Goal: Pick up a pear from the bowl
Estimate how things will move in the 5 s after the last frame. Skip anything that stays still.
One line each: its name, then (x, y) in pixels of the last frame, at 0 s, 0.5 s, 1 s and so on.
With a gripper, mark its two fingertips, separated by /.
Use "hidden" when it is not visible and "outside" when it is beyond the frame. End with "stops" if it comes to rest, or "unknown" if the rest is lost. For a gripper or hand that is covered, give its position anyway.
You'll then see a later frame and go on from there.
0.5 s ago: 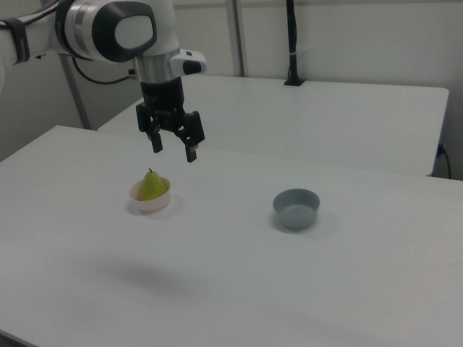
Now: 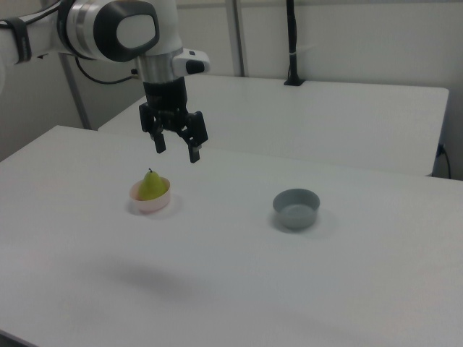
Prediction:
green pear: (152, 188) (152, 188) (152, 188) (152, 188) (152, 188) (152, 188) (153, 187) (154, 165) (162, 155) (182, 184) (203, 214)
gripper: (195, 160)/(164, 152) (185, 157)/(154, 151) (144, 153)/(114, 150) (149, 173)/(124, 170) (161, 185)/(137, 183) (160, 192)/(140, 190) (159, 191)/(142, 189) (156, 161)/(139, 159) (170, 154)/(150, 152) (206, 187)/(183, 186) (213, 218)/(191, 217)

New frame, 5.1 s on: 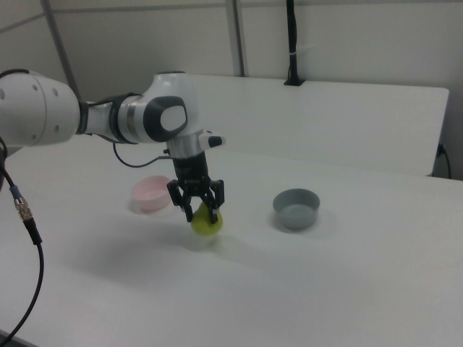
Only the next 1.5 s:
green pear: (206, 218) (207, 223) (208, 228) (209, 231)
gripper: (214, 222)/(193, 221) (219, 227)/(194, 227) (222, 195)/(191, 194) (201, 156)/(169, 150)

